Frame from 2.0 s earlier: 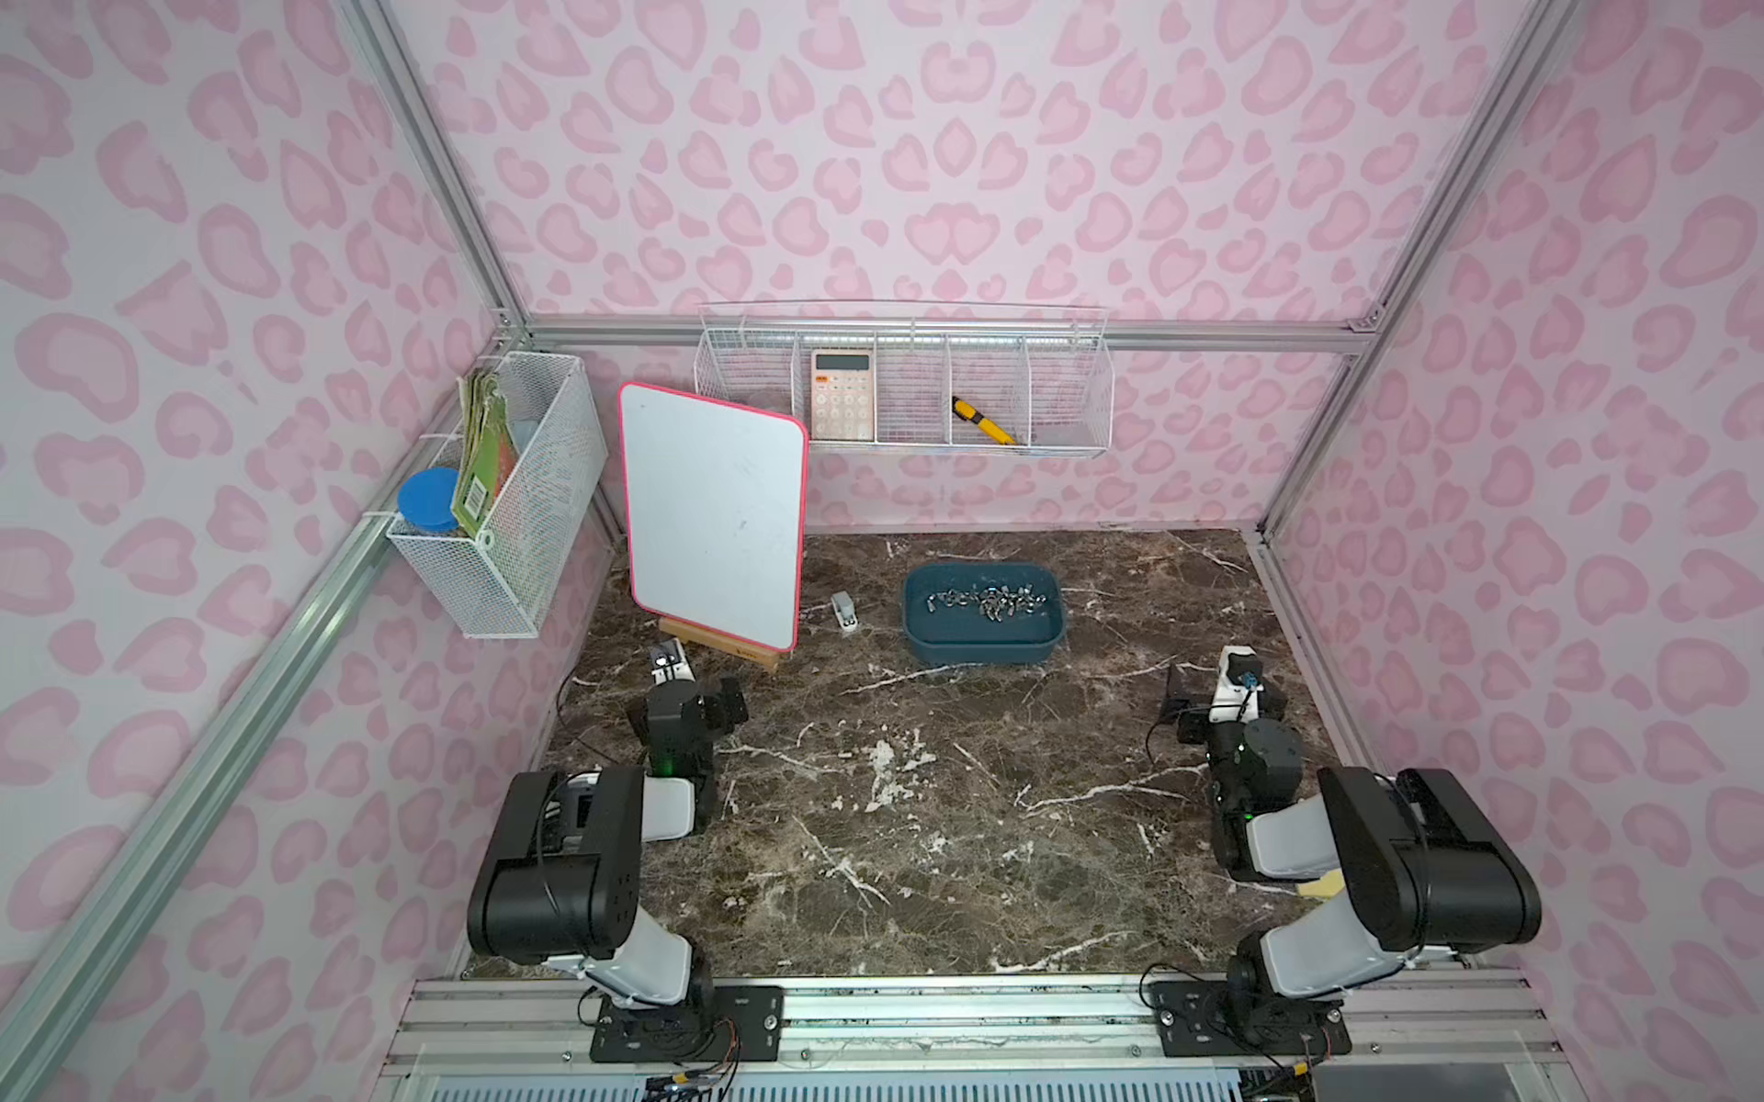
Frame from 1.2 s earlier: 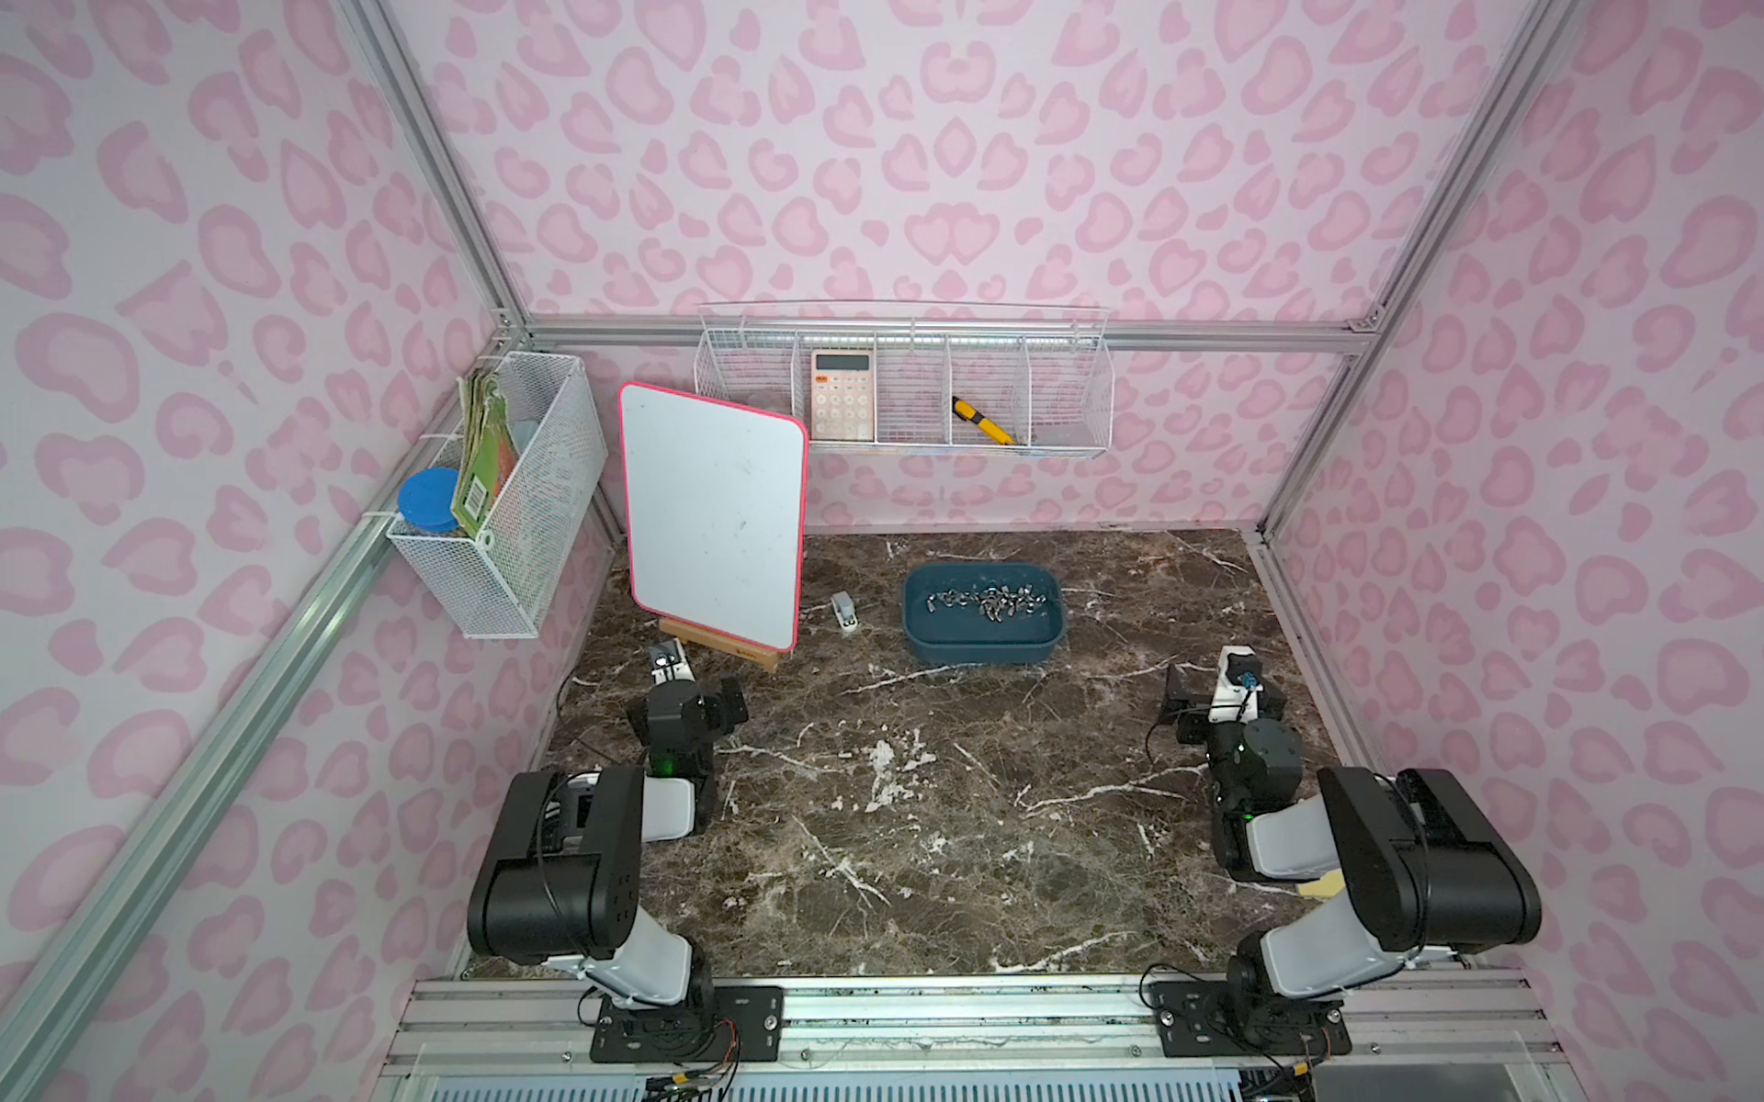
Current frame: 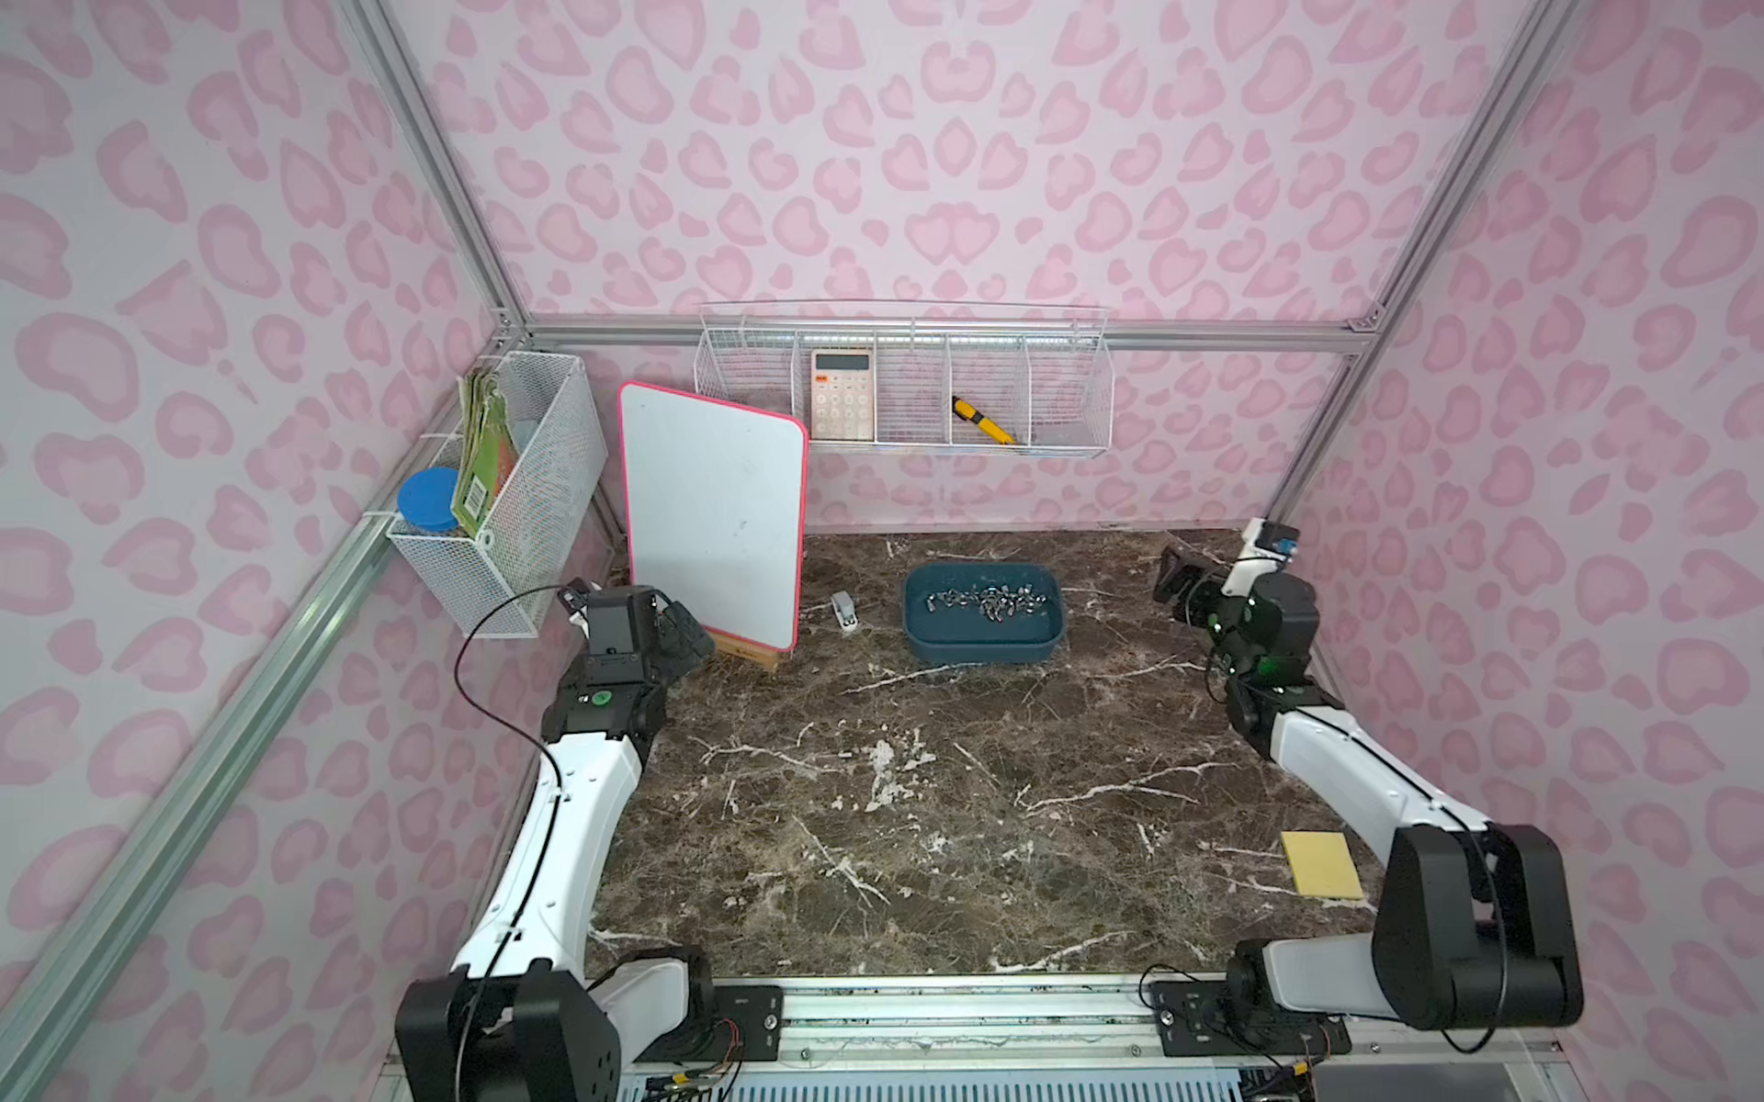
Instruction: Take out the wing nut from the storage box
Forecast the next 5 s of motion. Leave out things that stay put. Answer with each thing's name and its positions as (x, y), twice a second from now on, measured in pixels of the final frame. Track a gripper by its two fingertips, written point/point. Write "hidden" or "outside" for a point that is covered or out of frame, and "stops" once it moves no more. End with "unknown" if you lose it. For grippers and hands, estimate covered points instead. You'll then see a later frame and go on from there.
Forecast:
teal storage box: (984, 612) (984, 612) (979, 623) (972, 641) (976, 674) (984, 711) (986, 741) (969, 743) stops
metal wing nut: (1028, 601) (1028, 601) (1023, 613) (1016, 632) (1014, 664) (1014, 699) (1011, 727) (996, 725) stops
robot's left gripper: (624, 672)/(685, 623) (712, 697)/(777, 660) (725, 708)/(791, 675) (727, 709)/(794, 676) (735, 709)/(801, 676) (743, 707)/(808, 675) (744, 713)/(808, 680) (746, 717)/(810, 684) (749, 714)/(814, 681) (750, 711)/(815, 680) (762, 718)/(827, 687)
robot's right gripper: (1167, 550)/(1230, 569) (1040, 559)/(1087, 563) (1039, 593)/(1053, 594) (1043, 620)/(1046, 620) (1048, 688)/(1051, 688) (1083, 692)/(1087, 692) (1068, 712)/(1072, 713) (1041, 727)/(1044, 727) (1043, 715)/(1050, 716) (1022, 691)/(1054, 689) (990, 708)/(1009, 702)

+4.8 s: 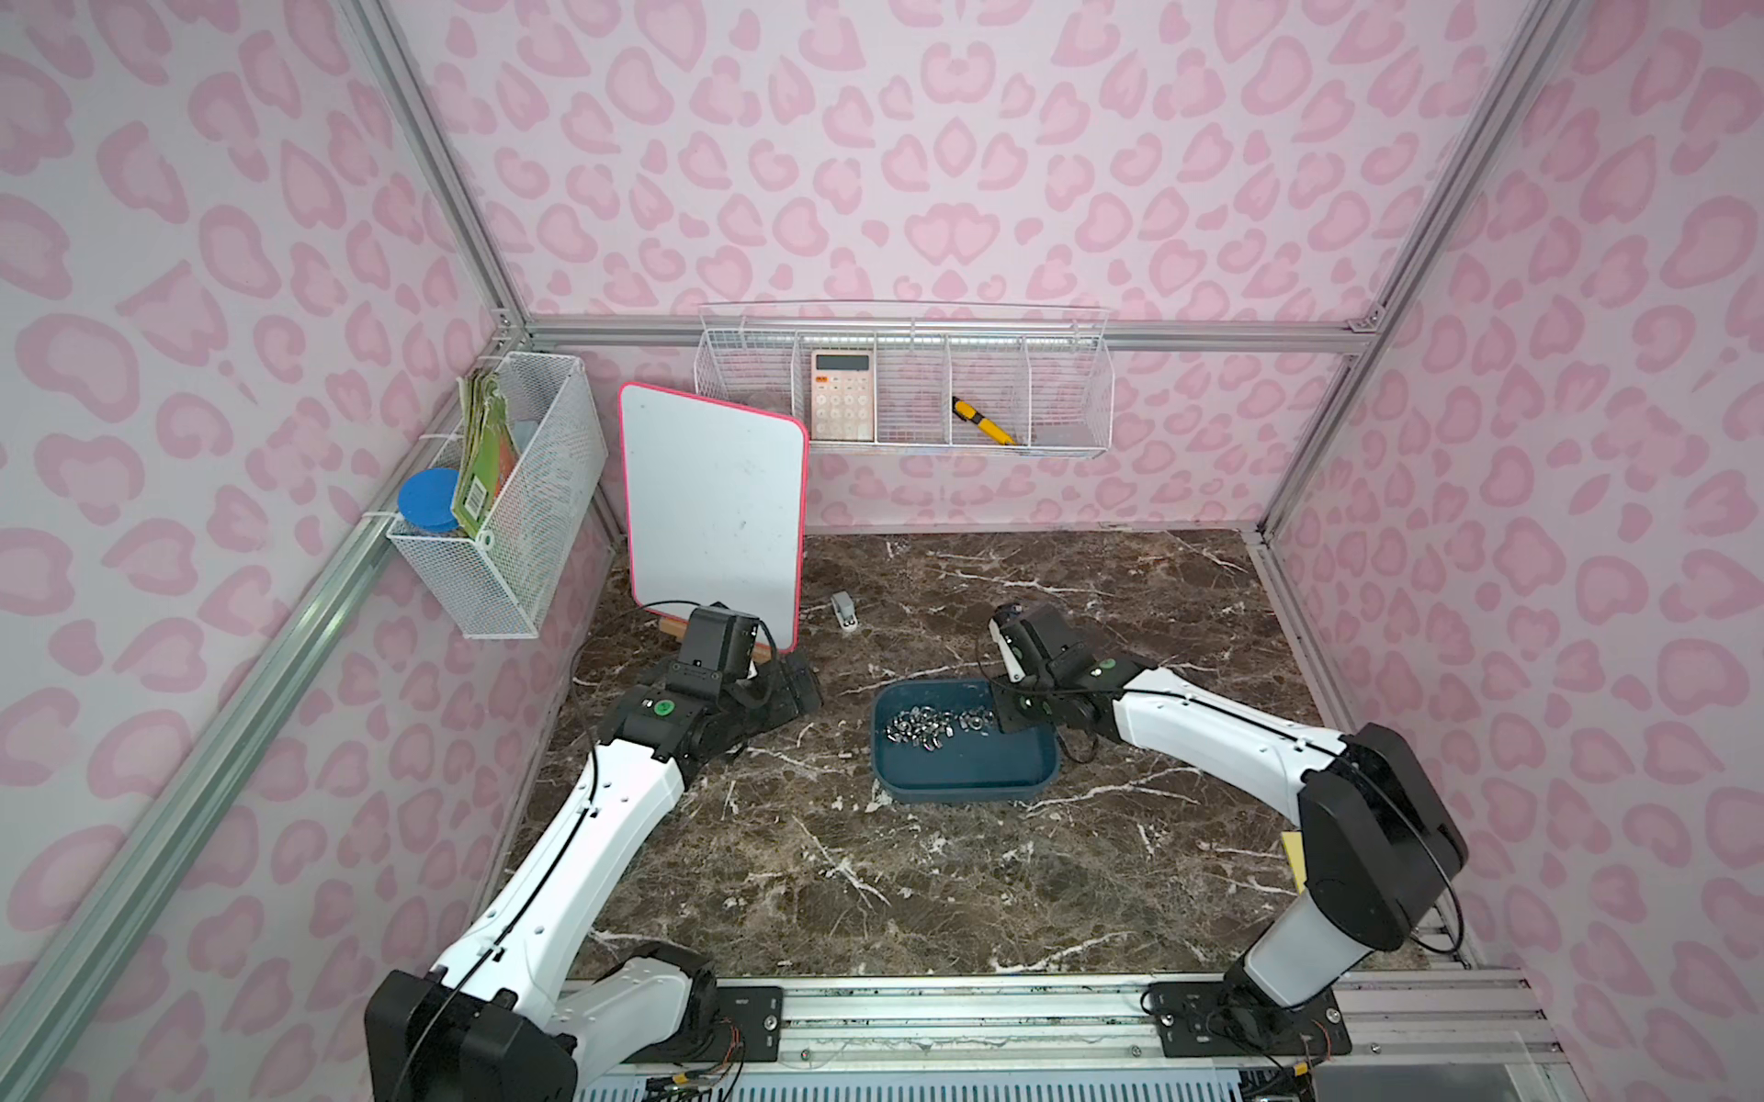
metal wing nut: (987, 725) (987, 725) (987, 725) (986, 727) (987, 750) (996, 798) (1004, 847) (1011, 865) (1014, 874) stops
robot's left gripper: (752, 714)/(818, 682) (767, 720)/(832, 690) (768, 721)/(833, 691) (769, 721)/(833, 692) (768, 720)/(833, 690) (782, 725)/(845, 697) (791, 725)/(855, 701) (791, 723)/(856, 698) (791, 727)/(856, 703) stops
robot's right gripper: (994, 700)/(1015, 694) (995, 712)/(1012, 707) (991, 720)/(1007, 714) (987, 720)/(996, 716) (989, 707)/(991, 706) (999, 765)/(1001, 765) (1011, 823)/(1014, 822) (1013, 825)/(1015, 824) (1030, 848)/(1032, 848) (1022, 849)/(1024, 849) (1011, 844)/(1027, 841)

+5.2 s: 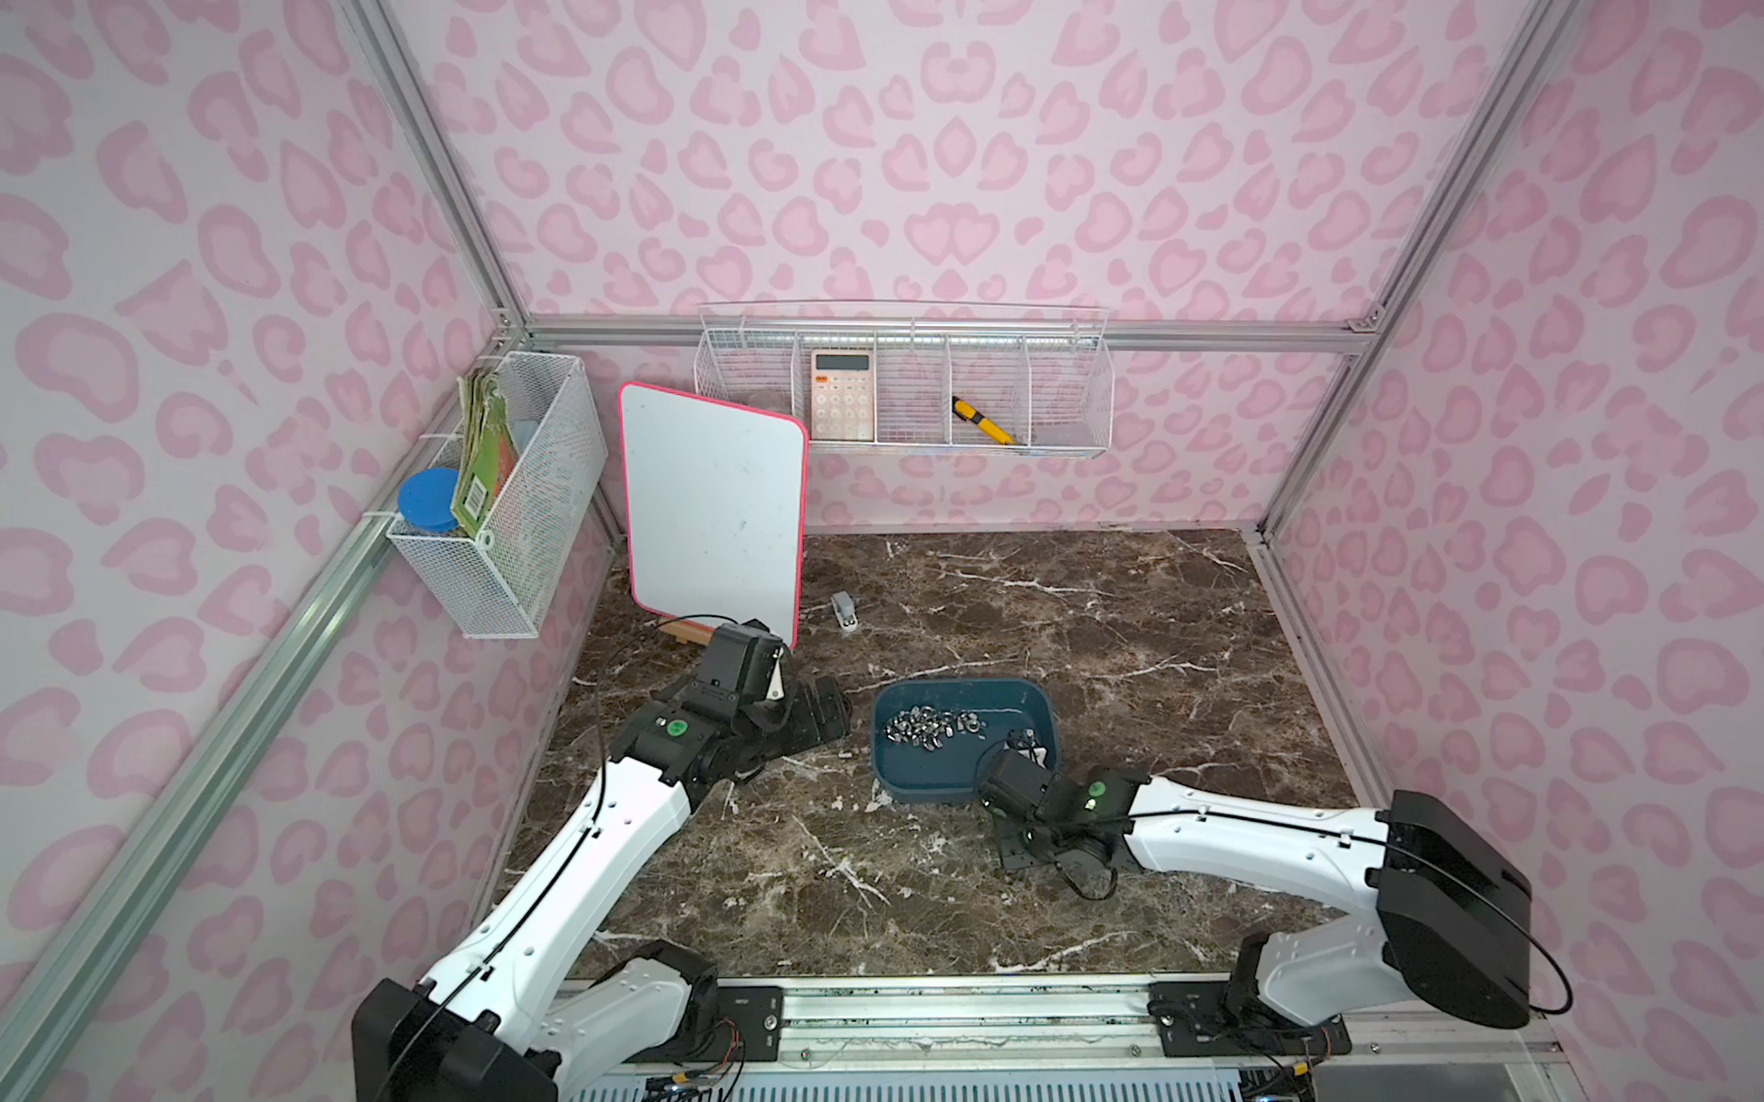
robot's left gripper: (786, 733)/(851, 708) (801, 713)/(867, 689) (814, 699)/(882, 678) (794, 718)/(864, 702) (781, 736)/(852, 719) (776, 744)/(848, 726) (774, 742)/(846, 724) (774, 740)/(846, 723) (774, 741)/(846, 724) (782, 736)/(853, 719) (789, 729)/(859, 713)
robot's right gripper: (1007, 834)/(1029, 831) (1002, 772)/(1063, 767) (998, 740)/(1067, 732) (968, 721)/(1018, 714) (984, 727)/(1015, 723) (971, 731)/(996, 725) (967, 727)/(984, 722) (971, 730)/(976, 728) (974, 735)/(976, 735) (972, 789)/(974, 789) (996, 842)/(998, 841)

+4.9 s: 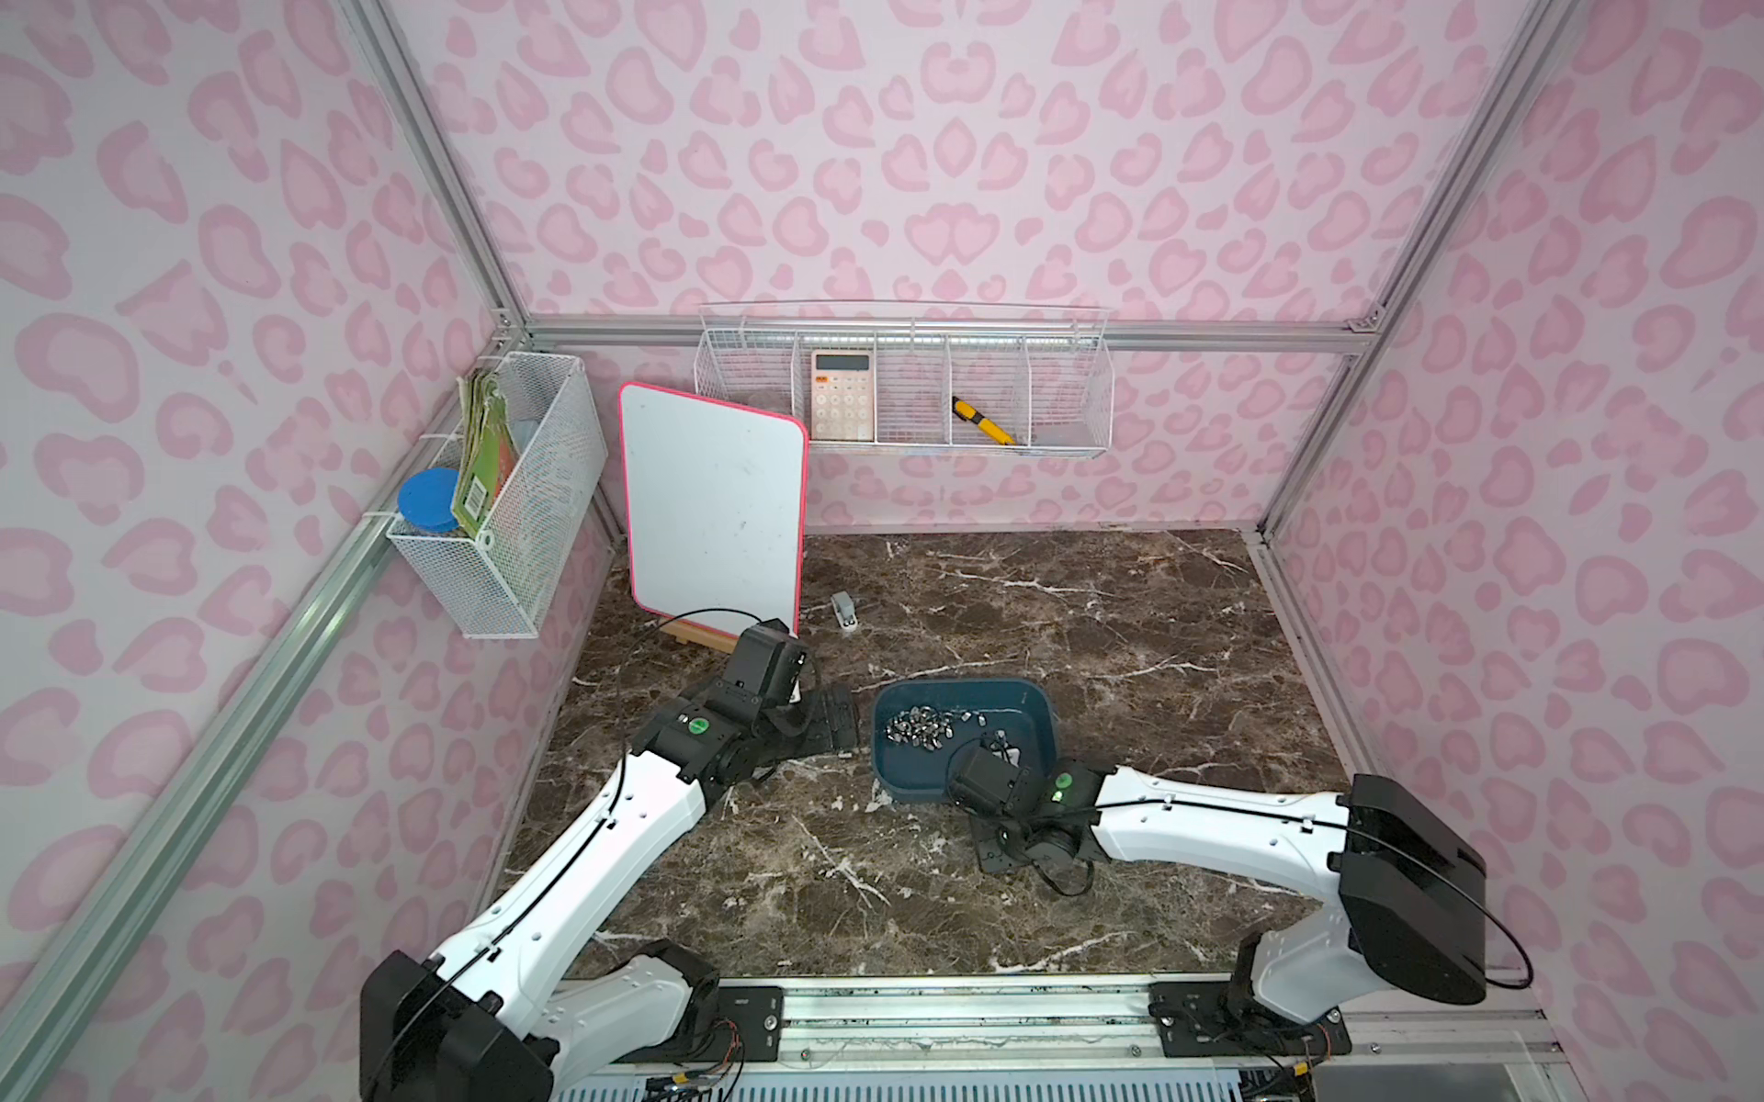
robot's right gripper: (997, 839)/(1000, 838) (992, 849)/(994, 849) (973, 839)/(989, 836) (978, 753)/(1021, 751) (966, 724)/(997, 720) (937, 708)/(961, 702) (930, 714)/(954, 708) (918, 744)/(942, 738) (926, 735)/(946, 730) (927, 734)/(942, 731) (936, 724)/(939, 724)

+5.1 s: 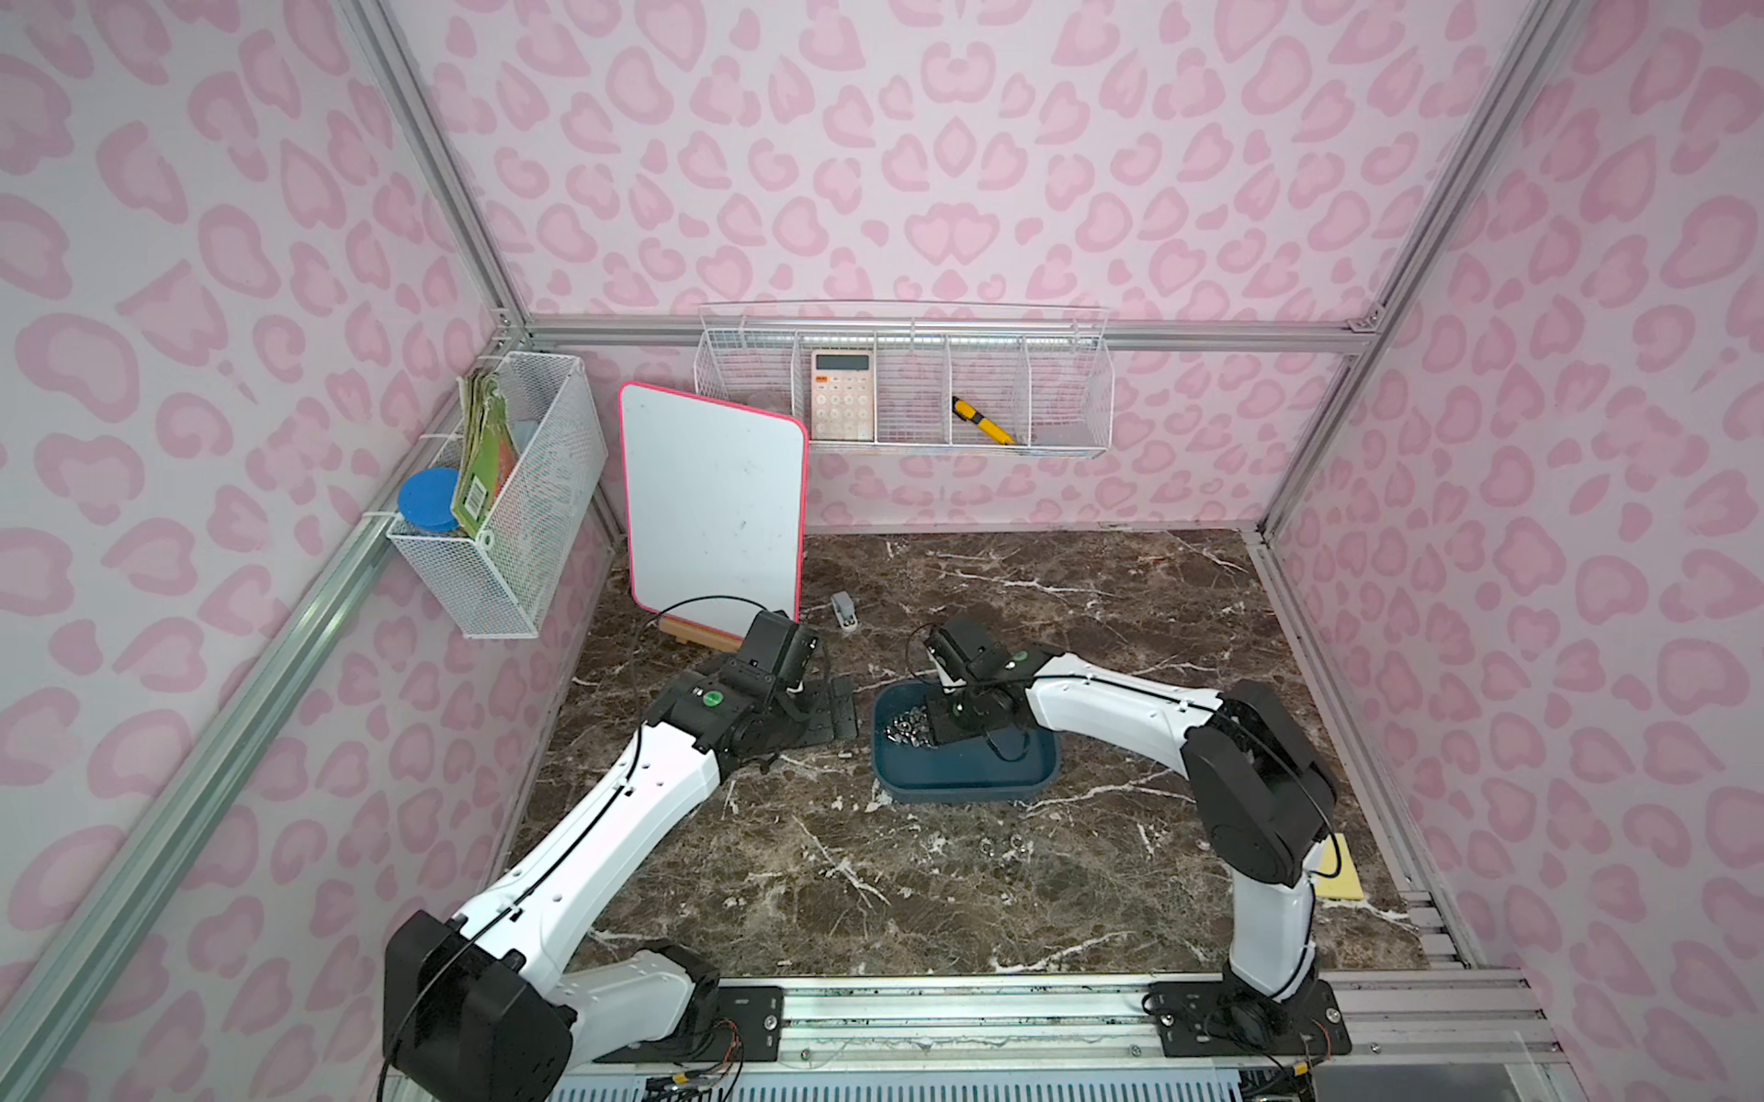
robot's left gripper: (779, 726)/(852, 711) (781, 731)/(854, 716) (792, 731)/(858, 717) (884, 719)/(925, 710) (936, 731)/(962, 725) (955, 750)/(977, 746) (960, 747)/(965, 746) (955, 731)/(959, 730) stops
robot's right gripper: (941, 721)/(944, 720) (971, 746)/(973, 745) (955, 728)/(979, 722) (997, 720)/(1052, 717) (1037, 712)/(1102, 713) (1051, 721)/(1115, 722) (1056, 727)/(1119, 728) (1019, 718)/(1076, 717) (974, 706)/(991, 707) (965, 703)/(979, 705) (956, 705)/(964, 707)

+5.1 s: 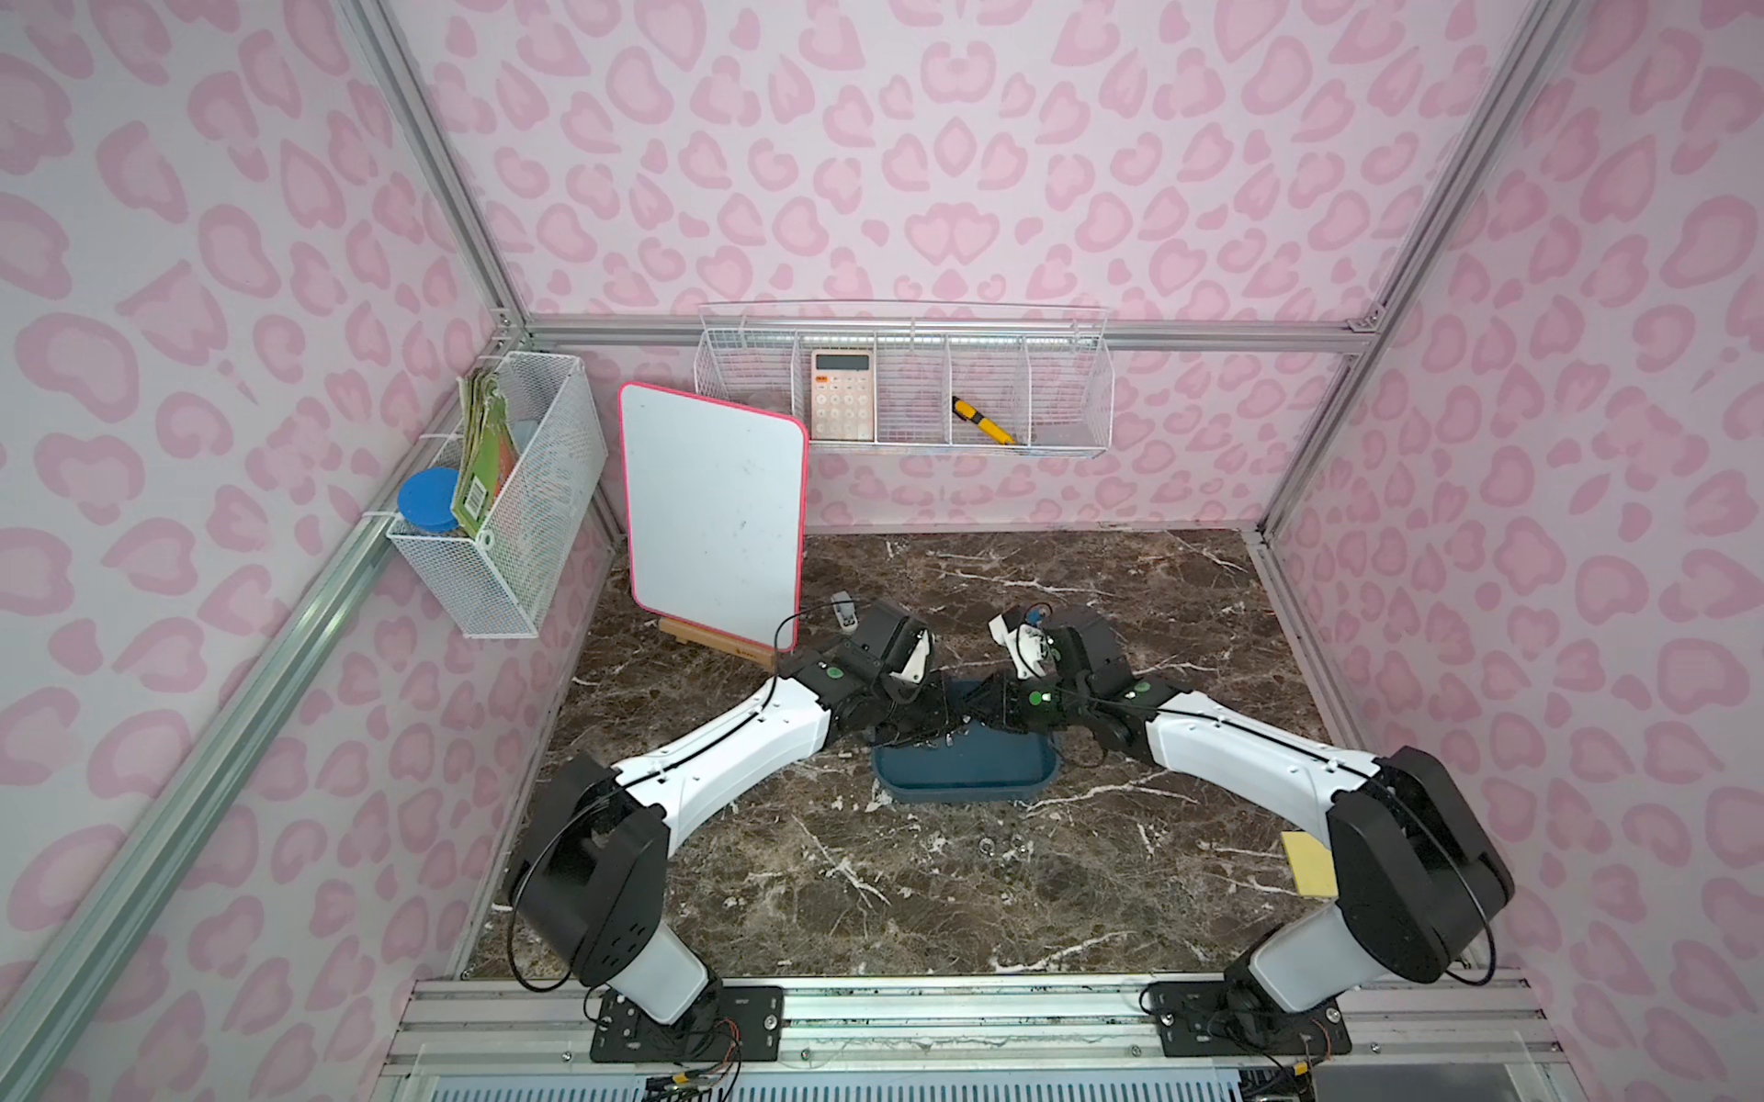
robot's left gripper: (958, 724)/(963, 723) (948, 726)/(968, 720) (904, 718)/(953, 700) (886, 717)/(946, 695) (881, 721)/(942, 698) (881, 718)/(943, 696) (891, 714)/(941, 698) (894, 722)/(941, 703) (878, 726)/(925, 707) (894, 718)/(924, 711) (920, 713)/(942, 713)
robot's right gripper: (956, 706)/(961, 707) (959, 704)/(961, 705) (999, 734)/(1001, 734) (1041, 814)/(1043, 813) (1036, 821)/(1038, 820) (1026, 814)/(1042, 812) (1001, 756)/(1049, 750) (973, 728)/(1027, 720) (959, 727)/(989, 722) (951, 721)/(992, 714) (982, 713)/(1038, 710)

